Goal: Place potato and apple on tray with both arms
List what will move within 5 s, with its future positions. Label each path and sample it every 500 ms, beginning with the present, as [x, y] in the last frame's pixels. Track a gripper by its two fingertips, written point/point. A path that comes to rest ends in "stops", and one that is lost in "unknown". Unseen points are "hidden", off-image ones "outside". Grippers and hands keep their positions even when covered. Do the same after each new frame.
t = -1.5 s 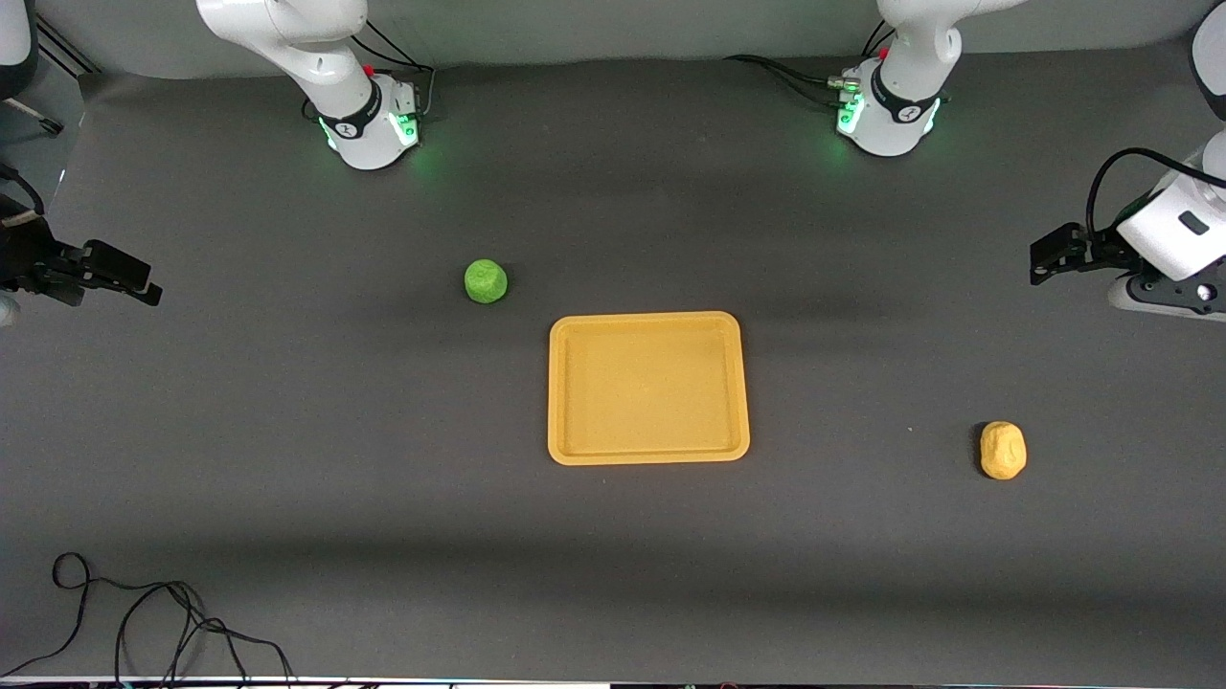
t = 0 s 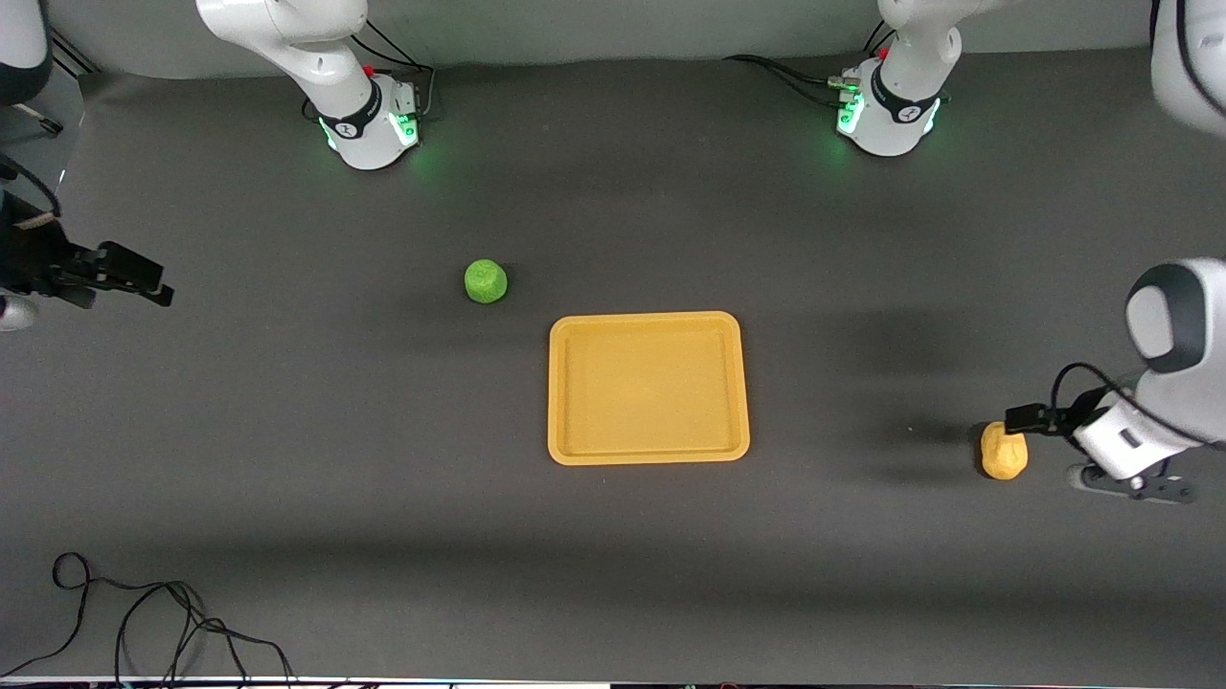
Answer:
green apple: [487, 281] [487, 281] [487, 281] [487, 281] [487, 281] [484, 285] [480, 289] [472, 291] [408, 272] [402, 297] [499, 356]
yellow potato: [1002, 450] [1005, 450] [1011, 449] [1000, 444] [962, 432] hidden hidden hidden [715, 375] stops
robot's left gripper: [1012, 427]/[1075, 436] [965, 439]/[1019, 453] [982, 439]/[1036, 453] [1001, 441]/[1035, 450] [961, 432]/[991, 437] [773, 403]/[803, 402] [727, 398]/[756, 395] [706, 386]/[735, 383] [698, 379]/[740, 375] [771, 389]/[828, 382] [969, 340]/[1040, 347]
robot's right gripper: [96, 300]/[167, 299] [259, 284]/[325, 281] [389, 209]/[454, 207] [410, 237]/[465, 234] [448, 277]/[498, 276] [454, 283]/[501, 282] [462, 282]/[503, 280] [454, 295]/[487, 295] [383, 270]/[425, 272] [369, 292]/[414, 297] [467, 356]/[512, 363]

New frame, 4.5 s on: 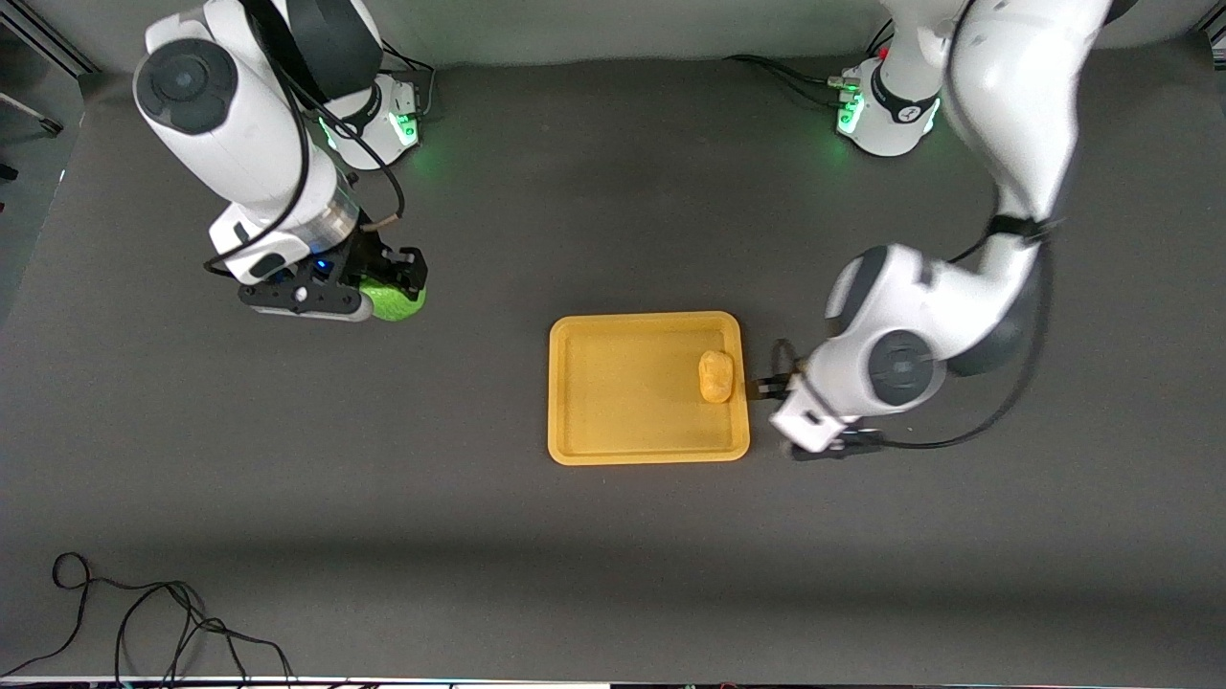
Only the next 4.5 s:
green apple: [395, 293] [491, 352] [632, 359] [651, 371] [646, 387] [642, 402] stops
robot's left gripper: [755, 390]/[812, 383] [956, 344]/[1026, 350] [1036, 312]/[1117, 324] [1045, 295]/[1129, 306] [1060, 290]/[1143, 304] [1057, 285]/[1139, 299] stops
robot's right gripper: [367, 289]/[412, 293] [454, 352]/[500, 358] [622, 357]/[662, 363] [628, 388]/[663, 394] [620, 397]/[656, 404] [601, 368]/[659, 380] [470, 309]/[542, 320] [214, 304]/[283, 310] [80, 308]/[147, 308] [83, 312]/[156, 309]

